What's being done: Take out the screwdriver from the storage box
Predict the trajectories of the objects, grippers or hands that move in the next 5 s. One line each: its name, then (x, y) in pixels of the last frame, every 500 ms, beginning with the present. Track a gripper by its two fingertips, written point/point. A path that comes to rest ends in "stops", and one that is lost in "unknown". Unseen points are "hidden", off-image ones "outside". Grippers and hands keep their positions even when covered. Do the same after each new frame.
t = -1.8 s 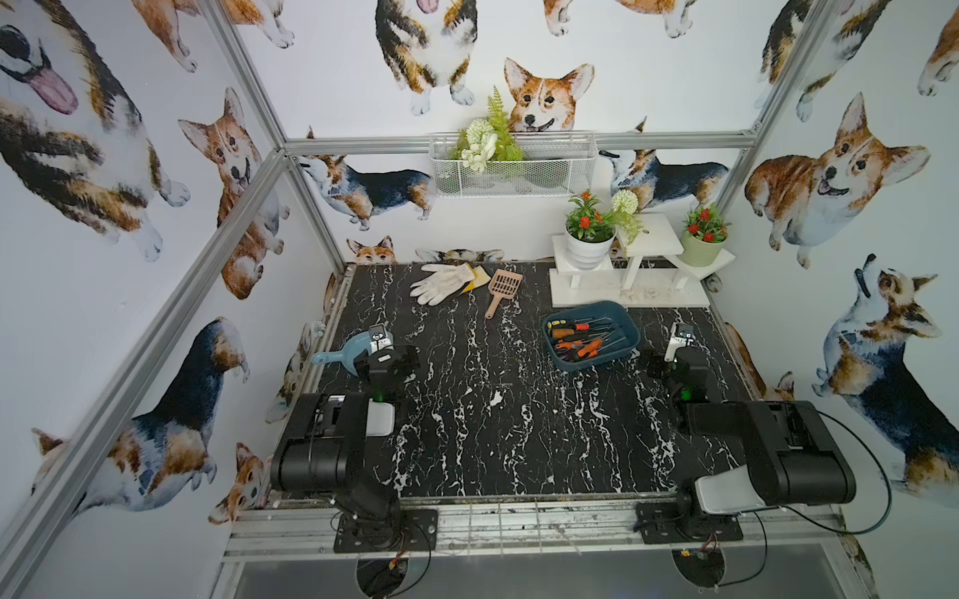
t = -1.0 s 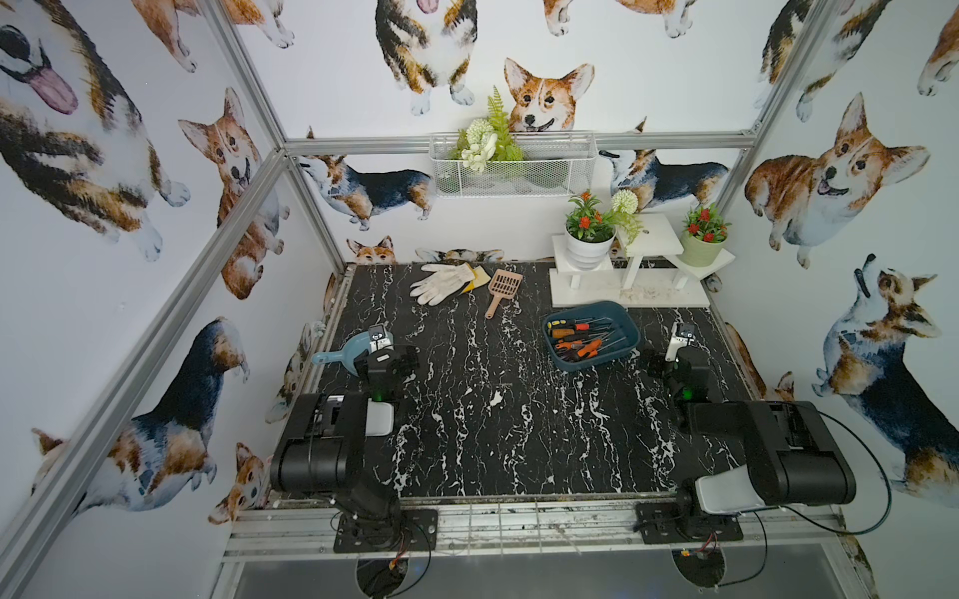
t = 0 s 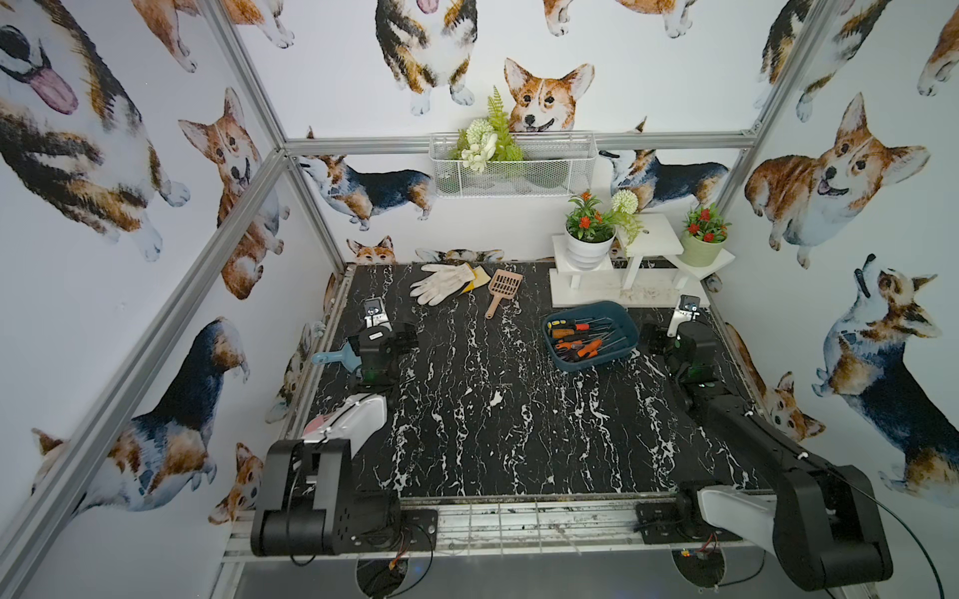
teal storage box: (590, 335) (590, 335) (590, 335) (590, 335) (589, 335) (579, 359) (560, 361) (544, 359) (534, 358) stops
orange-handled screwdriver: (592, 347) (592, 347) (592, 347) (592, 347) (590, 347) (590, 366) (571, 365) (554, 362) (545, 359) stops
orange-handled screwdriver: (575, 344) (575, 344) (575, 344) (575, 344) (574, 344) (577, 377) (561, 380) (546, 378) (537, 376) (536, 376) (531, 381)
black-handled screwdriver: (578, 350) (578, 350) (578, 350) (578, 350) (577, 350) (582, 377) (567, 379) (552, 377) (543, 374) stops
left gripper: (390, 338)/(411, 340) (413, 329)/(430, 335) (436, 331)/(450, 343) (445, 335)/(452, 349) (445, 337)/(453, 350) (446, 337)/(454, 350) (456, 335)/(462, 349) (478, 335)/(483, 350) (501, 338)/(501, 351) (506, 342)/(499, 349) (501, 348)/(495, 351)
right gripper: (649, 340)/(667, 334) (644, 345)/(658, 334) (634, 350)/(643, 335) (623, 352)/(630, 337) (622, 351)/(628, 343) (612, 352)/(618, 349) (589, 346)/(595, 344) (569, 338)/(575, 336) (558, 332)/(564, 331) stops

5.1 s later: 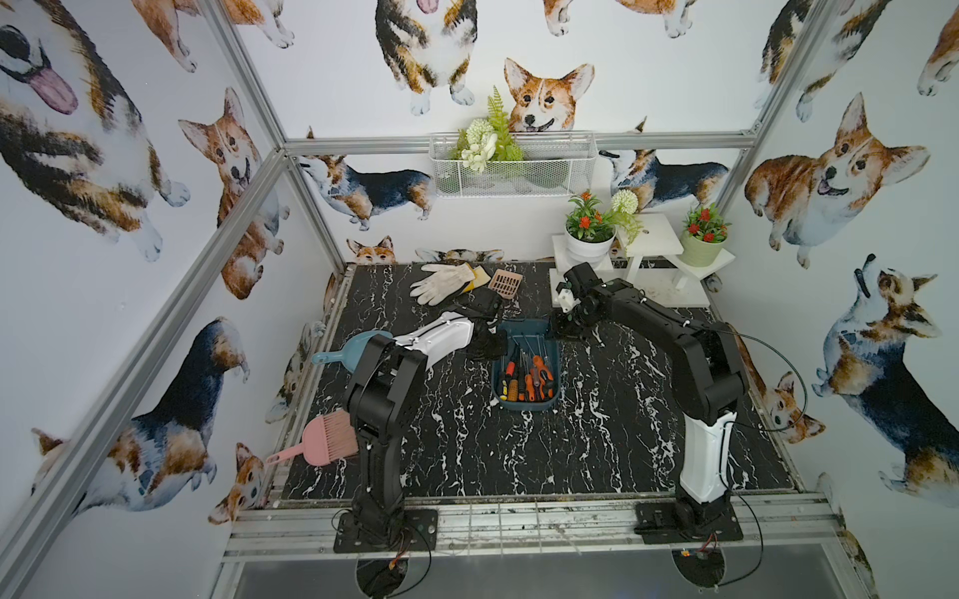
orange-handled screwdriver: (538, 364) (530, 362) (523, 361) (523, 361) (525, 362) (527, 360) (545, 346) (571, 350) (595, 361) stops
orange-handled screwdriver: (529, 382) (521, 379) (515, 374) stops
right gripper: (550, 334)/(560, 334) (546, 338)/(562, 338) (530, 351)/(546, 349) (520, 358)/(535, 355) (519, 362)/(530, 359) (524, 361)/(530, 360) (542, 348)/(548, 346) (568, 351)/(574, 350) (592, 363)/(598, 363) stops

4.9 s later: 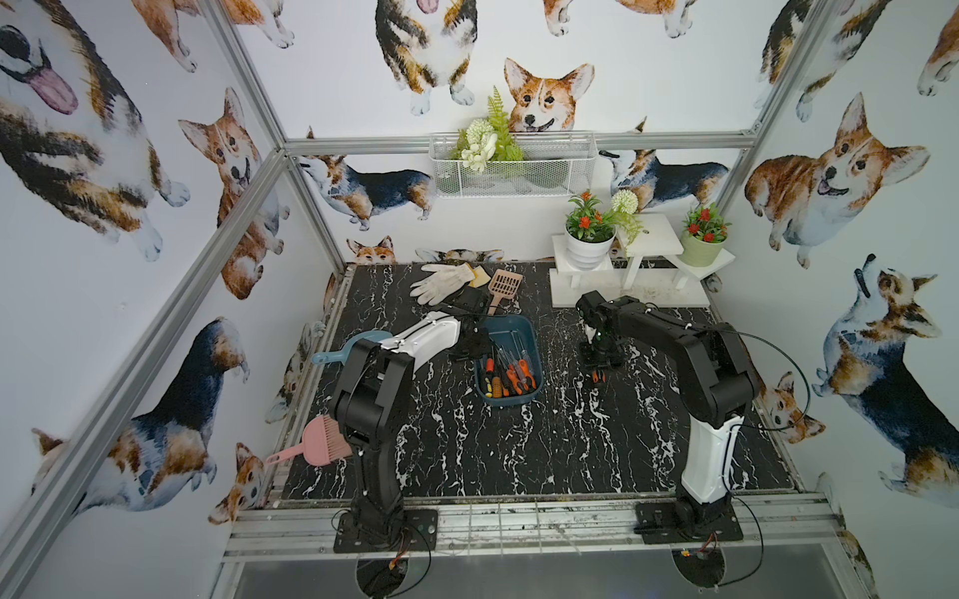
orange-handled screwdriver: (511, 374) (511, 374) (511, 374) (511, 374) (511, 374) (511, 374) (511, 376) (513, 375) (519, 371) (528, 361) (566, 351)
right gripper: (590, 367)/(598, 367) (587, 368)/(607, 366) (587, 362)/(610, 359) (559, 348)/(580, 345) (533, 355)/(552, 352) (515, 368)/(530, 364) (510, 373)/(524, 370) (511, 374)/(519, 373) (516, 371)/(522, 369) (525, 360)/(531, 359) (563, 350)/(569, 349)

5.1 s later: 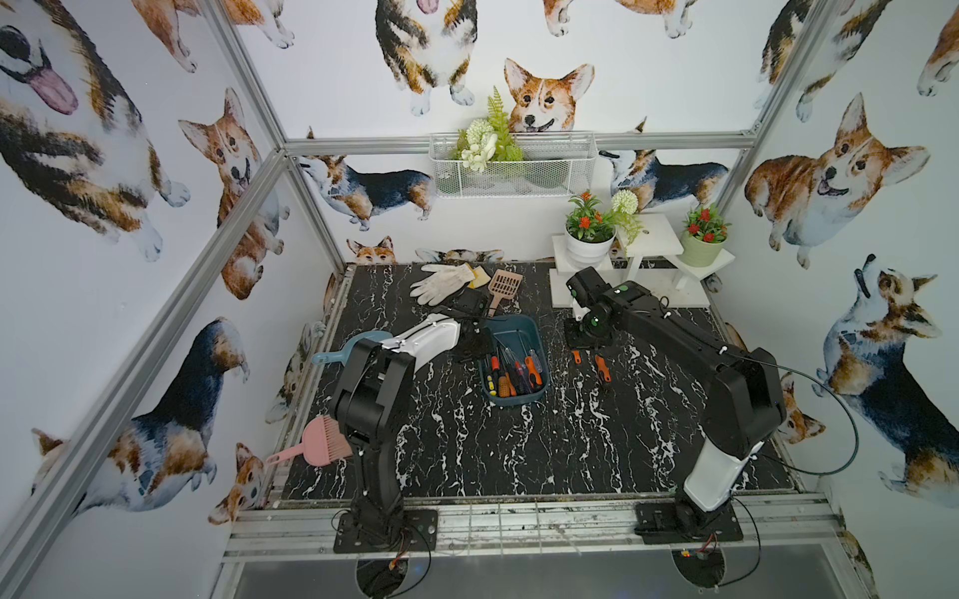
orange-handled screwdriver: (575, 349) (587, 362) stops
right gripper: (572, 347)/(578, 347) (584, 361)/(590, 361) (584, 365)/(590, 365) (580, 365)/(596, 364) (581, 353)/(599, 351) (579, 348)/(597, 346) (568, 350)/(586, 348) (548, 355)/(565, 352) (528, 359)/(545, 356) (515, 368)/(530, 365) (510, 373)/(522, 371)

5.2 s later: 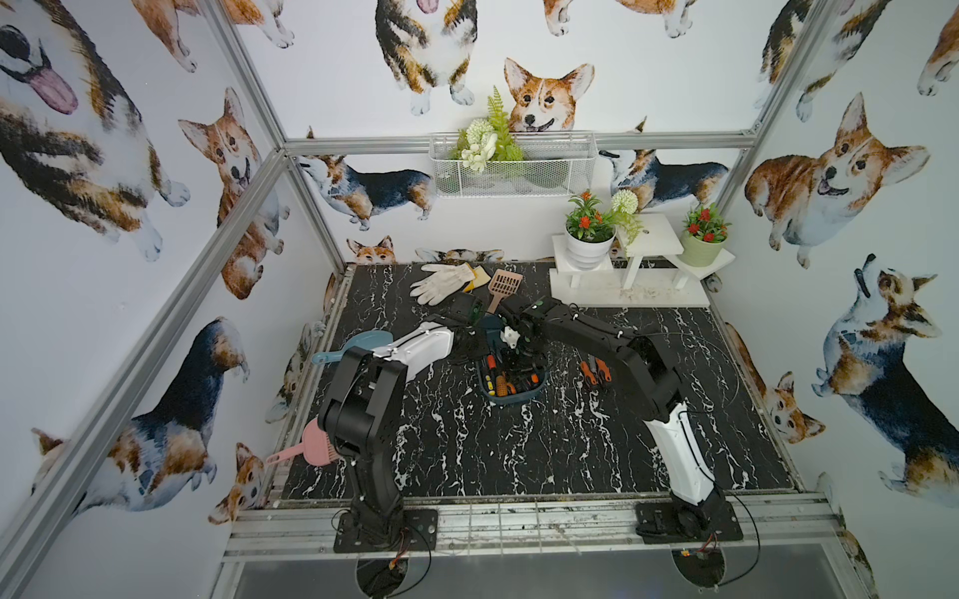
black-handled screwdriver: (514, 374) (517, 371) (527, 360) (567, 357) (590, 361) (595, 367) stops
right gripper: (509, 373)/(520, 371) (514, 370)/(520, 368) (524, 359)/(530, 357) (564, 355)/(570, 355) (587, 359)/(593, 359) (591, 365)/(598, 365) (589, 365)/(600, 365) (586, 365)/(602, 364) (574, 351)/(592, 350) (543, 349)/(560, 346) (526, 359)/(541, 354)

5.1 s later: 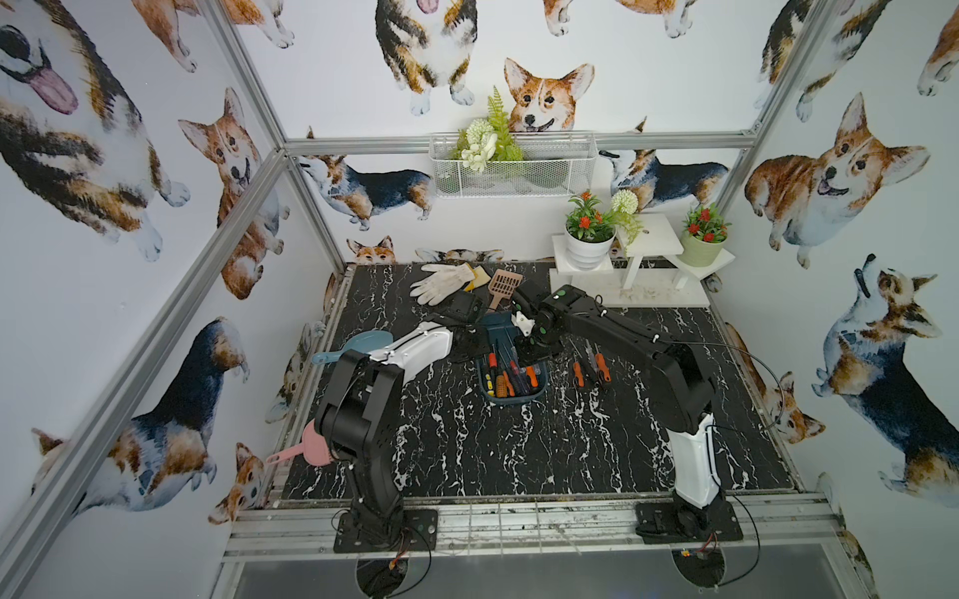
right gripper: (523, 361)/(538, 356) (523, 371)/(536, 367) (523, 374)/(535, 370) (523, 377)/(534, 373) (523, 376)/(533, 373) (522, 370)/(534, 367) (516, 365)/(530, 362) (504, 370)/(519, 367) (500, 376)/(514, 373) stops

